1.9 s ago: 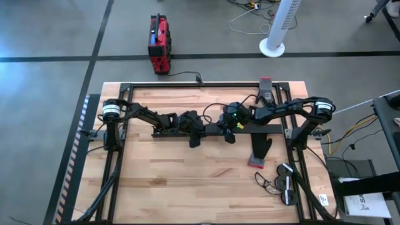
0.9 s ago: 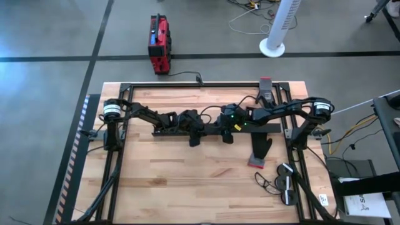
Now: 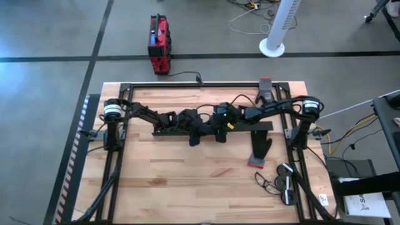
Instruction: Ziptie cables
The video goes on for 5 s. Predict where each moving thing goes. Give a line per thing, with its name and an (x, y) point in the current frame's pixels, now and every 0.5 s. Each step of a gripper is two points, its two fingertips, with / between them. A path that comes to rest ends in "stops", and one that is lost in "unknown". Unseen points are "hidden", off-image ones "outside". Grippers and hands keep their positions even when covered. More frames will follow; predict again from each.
black slotted cable duct: (191, 131) (193, 132) (195, 134) (195, 134) (195, 134) (195, 133) (196, 133) (196, 133) (195, 132) (198, 131) (199, 130)
left gripper: (201, 126)/(201, 134) (194, 127)/(195, 137) (188, 129)/(190, 139) (190, 129)/(191, 138) (190, 129)/(192, 138) (191, 129)/(192, 138) (191, 129)/(193, 138) (192, 128)/(193, 138) (192, 126)/(193, 137) (183, 123)/(184, 136) (176, 123)/(178, 136)

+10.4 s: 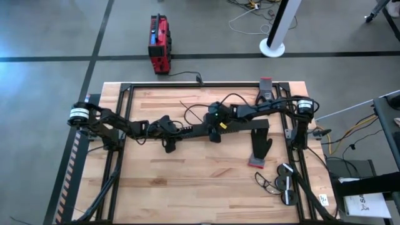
black slotted cable duct: (201, 131) (203, 131) (205, 131) (206, 132) (208, 133) (209, 133) stops
black zip tie: (192, 112) (193, 112) (195, 113) (196, 113) (198, 114) (199, 115) stops
left gripper: (180, 129)/(182, 137) (182, 129)/(184, 138) (183, 129)/(185, 138) (184, 130)/(186, 139) (185, 130)/(187, 139) (186, 131)/(188, 140) stops

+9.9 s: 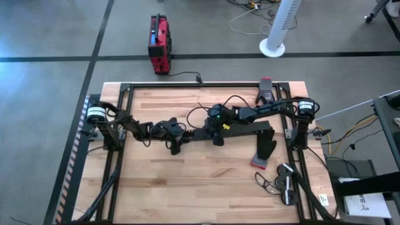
right gripper: (208, 128)/(209, 137) (209, 128)/(211, 137) (210, 128)/(211, 137) (210, 128)/(211, 137) (210, 129)/(211, 137) (207, 126)/(208, 134) (205, 129)/(206, 135) (205, 130)/(206, 135) (203, 130)/(204, 135) (201, 130)/(202, 136) (200, 130)/(200, 136)

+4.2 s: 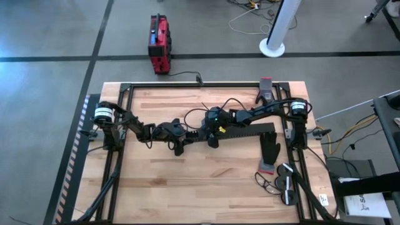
black cable duct cover: (236, 131) (236, 130) (236, 129) (235, 128) (233, 130) (232, 132) (230, 131) stops
left gripper: (189, 136)/(189, 139) (190, 135)/(191, 139) (192, 135)/(193, 138) (193, 134)/(194, 138) (193, 134)/(194, 138) (194, 134)/(194, 138) (194, 133)/(194, 137) (194, 133)/(194, 137) (193, 133)/(193, 138) (181, 129)/(183, 142) (171, 125)/(173, 134)
right gripper: (202, 130)/(202, 136) (201, 130)/(201, 136) (199, 130)/(200, 136) (198, 131)/(199, 136) (199, 131)/(200, 136) (200, 132)/(200, 137) (199, 132)/(200, 137) (198, 131)/(199, 136) (198, 131)/(198, 136) (211, 117)/(216, 126) (229, 120)/(233, 126)

